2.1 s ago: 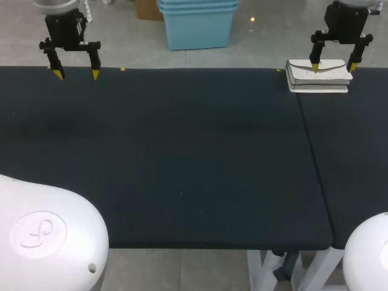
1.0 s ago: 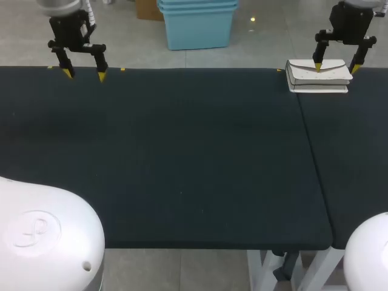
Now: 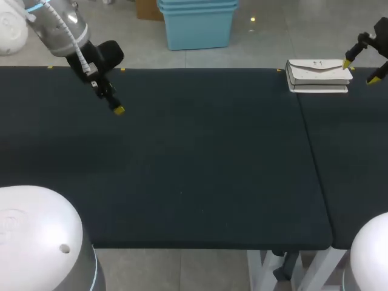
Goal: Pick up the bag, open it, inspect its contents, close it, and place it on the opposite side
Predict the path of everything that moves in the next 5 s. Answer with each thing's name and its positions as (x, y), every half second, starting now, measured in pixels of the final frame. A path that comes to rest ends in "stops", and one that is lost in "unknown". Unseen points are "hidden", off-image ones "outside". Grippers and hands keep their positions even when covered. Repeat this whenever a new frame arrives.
white handbag: (319, 76) (319, 76) (319, 76) (319, 76) (319, 76) (318, 76) (315, 76) (313, 77) (312, 80) (310, 84) (297, 94)
robot's left gripper: (114, 99) (126, 106) stops
robot's right gripper: (359, 74) (361, 76) (362, 75) (358, 70) (351, 69) (348, 70) (346, 74) (343, 77) (343, 83) (341, 83) (332, 91)

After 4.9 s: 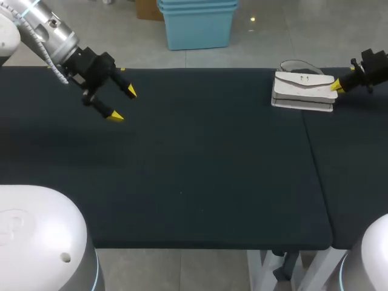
white handbag: (303, 89) (275, 112) (271, 114) (265, 119) (263, 121) (239, 133) (216, 138) (205, 136) (201, 135) stops
robot's right gripper: (336, 89) (307, 101) (302, 101) (296, 110) (296, 111) (274, 130) (249, 139) (238, 140) (237, 137) (255, 123) (259, 115)

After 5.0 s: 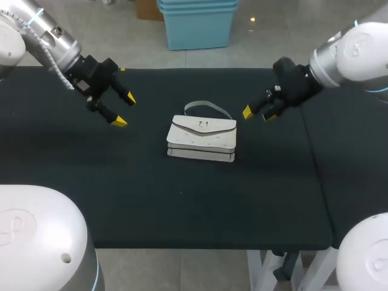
robot's left gripper: (126, 111) (130, 113) (135, 112) (142, 107) (150, 112) (154, 113) (165, 113) (172, 113) (176, 113) (182, 118) (184, 123)
robot's right gripper: (259, 115) (255, 107) (251, 104) (246, 114) (243, 120) (234, 128) (232, 138) (224, 142) stops

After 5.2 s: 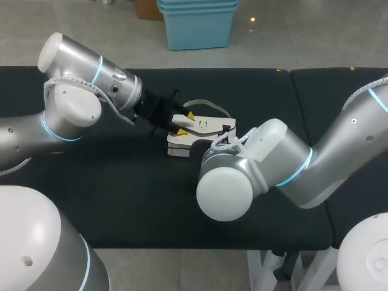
white handbag: (201, 135) (203, 132) (204, 134) (204, 134) (204, 134) (204, 133) (204, 132) (203, 129) (201, 125) (199, 122) (199, 120)
robot's left gripper: (188, 124) (192, 122) (190, 111) (190, 109) (191, 115) (197, 111) (197, 107) (198, 104) (196, 96) (191, 91) (191, 90)
robot's right gripper: (222, 145) (221, 146) (224, 151) (224, 150) (224, 150) (224, 150) (224, 150) (225, 149) (227, 143) (231, 126) (229, 111)

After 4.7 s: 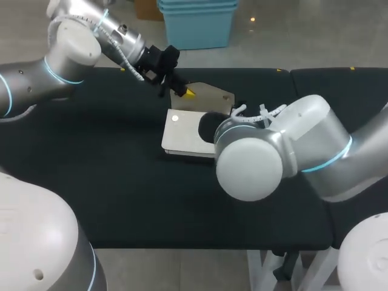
white handbag: (198, 121) (199, 119) (199, 119) (198, 120) (198, 120) (200, 118) (202, 117) (200, 117) (200, 116) (201, 115) (200, 113)
robot's left gripper: (191, 92) (190, 89) (191, 87) (188, 84) (188, 84) (190, 85) (190, 82) (188, 84) (188, 84) (186, 86) (186, 81)
robot's right gripper: (232, 121) (224, 108) (215, 107) (214, 109) (217, 120) (219, 110) (220, 104) (219, 107) (218, 110) (218, 111) (217, 114)

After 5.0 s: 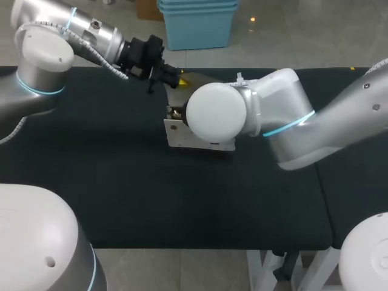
white handbag: (200, 113) (201, 113) (202, 113) (202, 114) (202, 114) (202, 114) (202, 114) (202, 114) (199, 113) (198, 117) (196, 122)
robot's left gripper: (186, 81) (187, 82) (186, 83) (186, 85) (186, 86) (186, 86) (185, 86) (185, 86) (183, 84) (183, 82) (186, 91)
robot's right gripper: (217, 114) (210, 112) (220, 117) (221, 122) (222, 126) (222, 125) (221, 124) (221, 124) (220, 114) (222, 107) (226, 122)

